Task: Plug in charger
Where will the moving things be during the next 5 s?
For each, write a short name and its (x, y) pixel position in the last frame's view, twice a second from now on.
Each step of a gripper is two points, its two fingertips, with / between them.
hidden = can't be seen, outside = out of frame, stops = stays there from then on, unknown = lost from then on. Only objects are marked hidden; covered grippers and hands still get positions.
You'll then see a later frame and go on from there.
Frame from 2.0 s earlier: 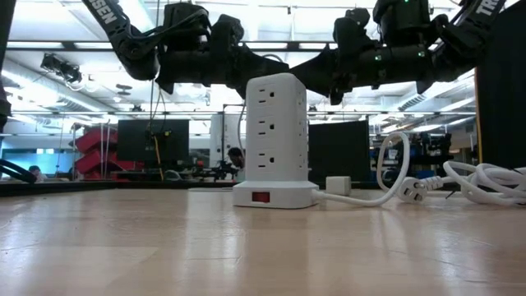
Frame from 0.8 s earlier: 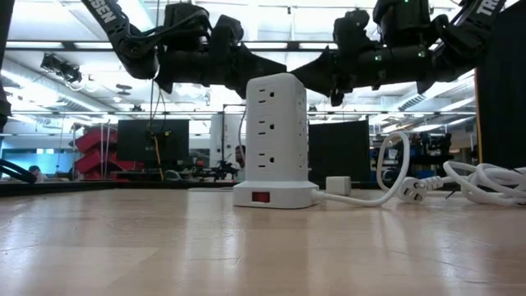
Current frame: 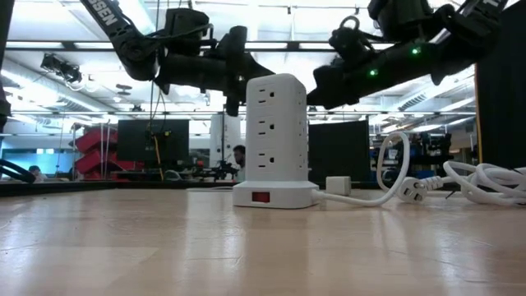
white USB wall charger: (339, 186) (339, 186) (339, 186) (339, 186) (339, 186) (339, 186) (346, 186) (352, 186) stops
white USB cable: (254, 151) (254, 150) (252, 149) (250, 157) (268, 183) (268, 183) (265, 187) (263, 189) (263, 189) (263, 185) (264, 175)
robot's left gripper: (280, 87)/(282, 80) (276, 96)/(279, 89) (287, 84)/(291, 75) (281, 110)/(286, 103) (283, 105)/(288, 99) (290, 106)/(293, 100) (289, 108)/(293, 102) (288, 113)/(291, 108) stops
robot's right gripper: (302, 102)/(302, 102) (295, 93)/(295, 93) (294, 93)/(294, 93) (297, 92)/(297, 92) (310, 98)/(310, 97) (341, 147)/(343, 147) (327, 181)/(331, 183) (321, 184)/(325, 184) (324, 184)/(330, 183) (321, 193)/(325, 193) (321, 182)/(321, 182)

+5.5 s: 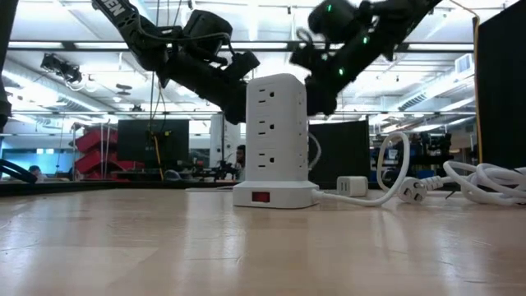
white USB cable: (265, 164) (262, 157) (262, 150) (260, 135) (258, 127) (259, 143) (262, 156) stops
robot's left gripper: (275, 120)/(277, 122) (279, 116)/(281, 117) (292, 87)/(292, 85) (296, 69)/(296, 64) (288, 76)/(292, 72) (285, 91)/(288, 90) (282, 89)/(284, 89) (280, 96)/(281, 96) (281, 94)/(281, 94) (282, 91)/(282, 92) (278, 88)/(278, 88)
robot's right gripper: (285, 123)/(285, 123) (276, 105)/(276, 105) (296, 80)/(296, 80) (283, 33)/(283, 33) (277, 25)/(277, 25) (274, 67)/(274, 67) (279, 99)/(279, 99) stops

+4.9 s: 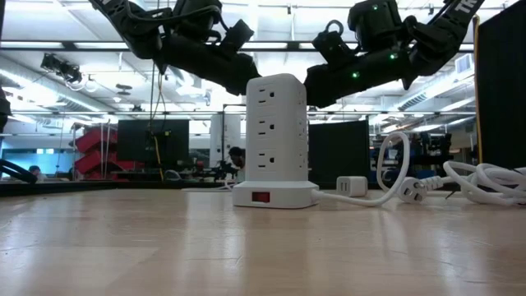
white USB cable: (261, 160) (261, 155) (262, 147) (265, 132) (279, 123) (280, 124) (281, 129) (282, 137) (282, 146) stops
robot's left gripper: (280, 91)/(280, 91) (275, 76)/(275, 76) (277, 69)/(277, 69) (271, 33)/(271, 33) (272, 22)/(272, 22) (272, 25)/(272, 25) (274, 34)/(274, 34) (271, 69)/(271, 68) (265, 95)/(267, 93) (265, 102)/(266, 101) (267, 103)/(267, 103)
robot's right gripper: (280, 101)/(280, 101) (280, 101)/(282, 100) (276, 87)/(279, 87) (273, 72)/(276, 73) (274, 36)/(275, 40) (274, 32)/(274, 36) (274, 36)/(274, 37) (272, 71)/(272, 71) (276, 110)/(276, 110) (269, 100)/(269, 100) (269, 101)/(269, 101)

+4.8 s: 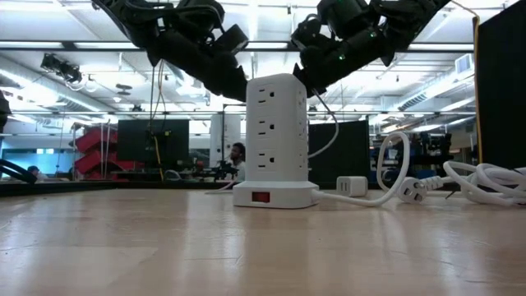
white USB cable: (283, 149) (281, 145) (276, 134) (277, 132) (277, 133) (278, 139) (278, 142) (274, 136) stops
robot's left gripper: (267, 103)/(268, 103) (271, 96)/(271, 96) (270, 72)/(270, 72) (269, 74)/(269, 74) (269, 76)/(269, 76) (264, 95)/(265, 91) (267, 96)/(271, 93) (266, 98)/(270, 97) (263, 100)/(267, 100) (266, 95)/(269, 94) (267, 96)/(268, 96)
robot's right gripper: (269, 101)/(269, 101) (269, 98)/(269, 99) (264, 80)/(265, 83) (280, 49)/(280, 53) (279, 54)/(279, 54) (279, 71)/(279, 71) (280, 81)/(280, 81) (268, 73)/(268, 73) stops

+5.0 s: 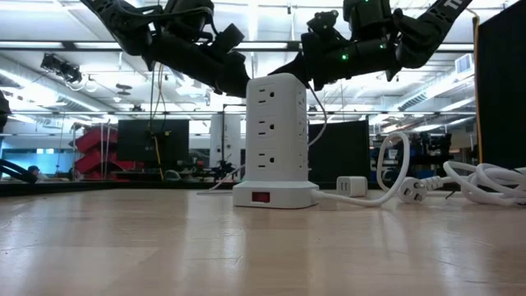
white USB cable: (275, 138) (275, 138) (273, 137) (272, 136) (272, 136) (271, 134) (265, 130) (259, 127) (260, 129) stops
robot's left gripper: (267, 96)/(268, 96) (268, 96)/(268, 96) (271, 92)/(271, 92) (270, 94)/(271, 93) (269, 97)/(269, 97) (271, 87)/(271, 87) (256, 76)/(256, 76) (256, 69)/(256, 69) (256, 75)/(256, 75) (256, 80)/(256, 80) (256, 81)/(256, 81)
robot's right gripper: (268, 78)/(268, 78) (267, 77)/(267, 77) (266, 72)/(266, 72) (266, 75)/(266, 75) (265, 74)/(265, 74) (265, 78)/(266, 80) (291, 103)/(290, 105) (343, 151)/(337, 151) (357, 178)/(344, 175) (355, 196)/(346, 194) (349, 192)/(341, 188)

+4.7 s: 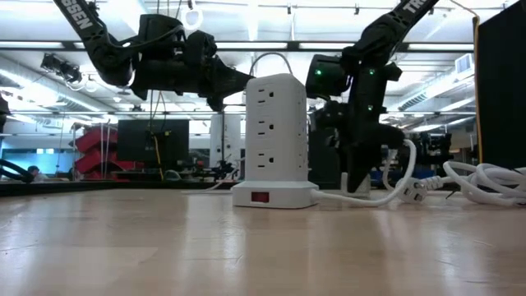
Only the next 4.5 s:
white USB wall charger: (355, 184) (355, 185) (354, 186) (338, 159) (323, 128) (313, 100) (302, 71) (299, 63) (298, 60) (286, 62)
white USB cable: (259, 132) (259, 133) (259, 133) (258, 129) (260, 122) (265, 114) (269, 107) (273, 104) (275, 104) (269, 106)
robot's left gripper: (256, 81)/(256, 81) (256, 81)/(256, 81) (256, 81)/(256, 81) (256, 81)/(256, 81) (258, 58)/(258, 58) (268, 38)/(268, 38) (277, 30)/(277, 30) (290, 25)/(290, 25) (294, 32)/(294, 32) (295, 33)/(295, 33)
robot's right gripper: (349, 191)/(344, 190) (357, 194)/(347, 189) (354, 193)/(349, 191) (338, 177)/(336, 176) (285, 91)/(284, 95) (282, 89)/(285, 90) (283, 70)/(283, 74) (291, 53)/(289, 58) (289, 54)/(288, 59) (272, 57)/(272, 62)

